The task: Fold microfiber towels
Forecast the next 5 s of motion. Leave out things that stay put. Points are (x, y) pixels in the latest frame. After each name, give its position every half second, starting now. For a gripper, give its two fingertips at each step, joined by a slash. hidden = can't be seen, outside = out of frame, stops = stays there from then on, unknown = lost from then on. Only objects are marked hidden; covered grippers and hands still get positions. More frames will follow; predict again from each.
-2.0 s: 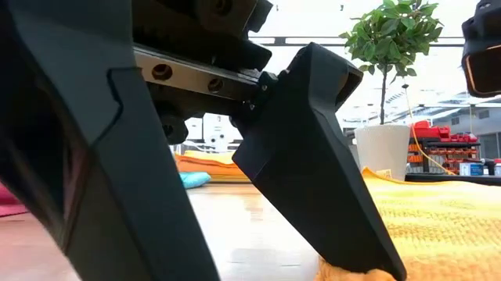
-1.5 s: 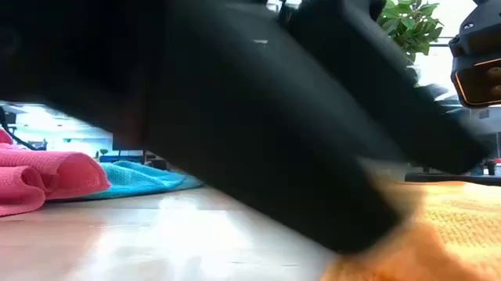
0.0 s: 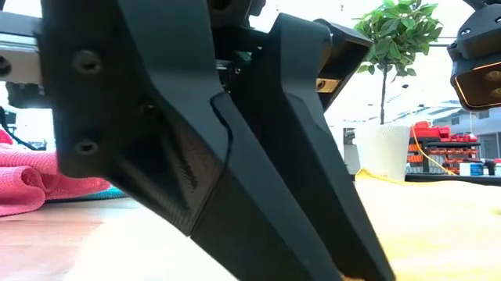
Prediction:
orange microfiber towel: (427, 233) (434, 227) (437, 225) (437, 224) (432, 228) (429, 227) (429, 220) (429, 213) (433, 210) (439, 210) (445, 209)
robot's left gripper: outside (370, 276)/(369, 278) (365, 279)/(364, 279) outside outside outside outside outside outside outside outside

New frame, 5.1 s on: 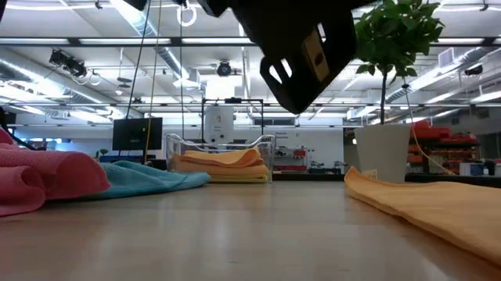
orange microfiber towel: (446, 209) (446, 208) (442, 205) (433, 204) (402, 205) (384, 205) (369, 201) (330, 202) (290, 212) (257, 226) (250, 229)
robot's left gripper: outside (420, 140)/(434, 126) (379, 221)/(380, 220) (355, 232)/(356, 232) (258, 204)/(259, 204) (252, 138)/(253, 138) (259, 206)/(259, 207) (344, 78)/(345, 77) (213, 208)/(212, 207) (273, 132)/(272, 131) (242, 177)/(242, 177)
robot's right gripper: outside outside outside outside outside (449, 137)/(451, 144) outside (474, 107)/(476, 111) outside (404, 166)/(406, 166) (462, 171)/(465, 173)

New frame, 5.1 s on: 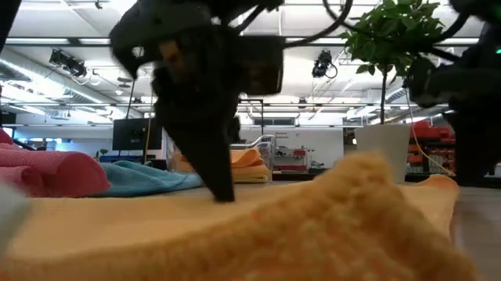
orange microfiber towel: (250, 229) (314, 230) (352, 230) (352, 230) (352, 230) (352, 230) (352, 230) (352, 230) (351, 232) (357, 196) (366, 151)
robot's left gripper: (226, 201)/(226, 201) (249, 206)/(249, 206) (288, 120)/(288, 119) (166, 9)/(145, 2) (193, 80)/(23, 84) (233, 137)/(80, 174) (255, 134)/(137, 164) (253, 202)/(124, 274) (238, 248)/outside (263, 228)/outside (258, 225)/(253, 229)
robot's right gripper: (463, 183)/(466, 184) (415, 192)/(418, 191) (395, 151)/(397, 151) outside outside outside outside outside outside outside outside

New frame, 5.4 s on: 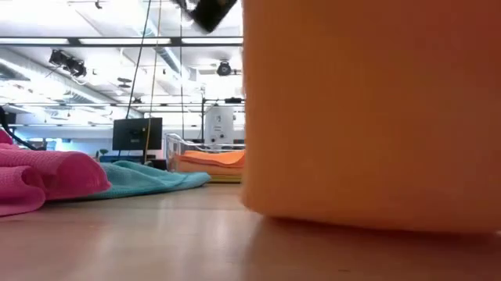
orange microfiber towel: (373, 116) (349, 123) (332, 128) (326, 130) (323, 131) (324, 129) (348, 132) (373, 168) (375, 194) stops
robot's left gripper: outside outside outside outside outside outside outside (285, 123)/(285, 123) (276, 165)/(279, 164) (255, 150)/(268, 145) (305, 126)/(307, 123)
robot's right gripper: outside outside outside outside outside outside outside (398, 143)/(398, 143) (388, 172)/(388, 173) (373, 146)/(370, 152) (375, 141)/(373, 144)

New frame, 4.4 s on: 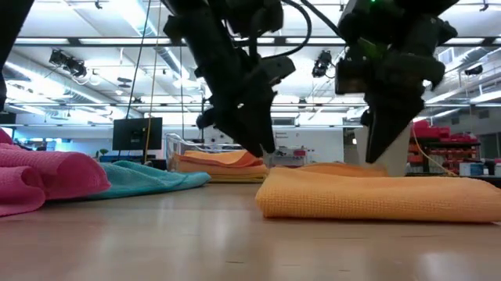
orange microfiber towel: (376, 195) (376, 195) (376, 195) (376, 195) (376, 195) (375, 195) (375, 195) (374, 194) (364, 193) (323, 189) (296, 186)
robot's left gripper: (261, 156)/(273, 152) (295, 126)/(299, 118) (297, 189)/(298, 188) (301, 188)/(303, 187) (302, 187)/(303, 186) (301, 189)/(301, 188) (289, 198)/(289, 198) (316, 132)/(317, 131) (285, 195)/(286, 195) (251, 194)/(252, 193) (247, 59)/(248, 59)
robot's right gripper: (375, 158)/(372, 162) (364, 126)/(363, 130) (383, 159)/(377, 163) (378, 161)/(372, 165) (381, 170)/(377, 174) (377, 174)/(377, 174) (373, 177)/(373, 178) (355, 150)/(356, 156) (401, 179)/(401, 180) (347, 182)/(347, 182) (359, 120)/(359, 120)

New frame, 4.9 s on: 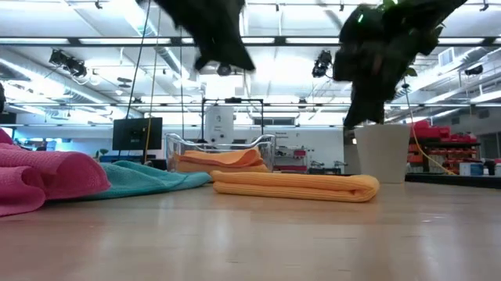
orange microfiber towel: (296, 186) (296, 186) (296, 186) (301, 185) (301, 185) (301, 185) (301, 185) (301, 185) (301, 184) (277, 140) (258, 105)
robot's left gripper: (255, 77)/(257, 76) (249, 124)/(249, 124) (268, 171)/(268, 171) (257, 100)/(257, 100) (230, 138)/(222, 142) (235, 171)/(201, 196) (248, 175)/(223, 198) (247, 178)/(229, 195) (242, 184)/(234, 191) (251, 141)/(251, 141) (196, 79)/(197, 79)
robot's right gripper: (346, 128)/(346, 128) (378, 151)/(378, 152) (353, 188)/(353, 188) (352, 124)/(352, 124) (408, 126)/(396, 126) (407, 174)/(379, 162) (407, 189)/(377, 172) (394, 197)/(366, 177) (379, 189)/(370, 182) (351, 130)/(350, 130) (290, 63)/(290, 63)

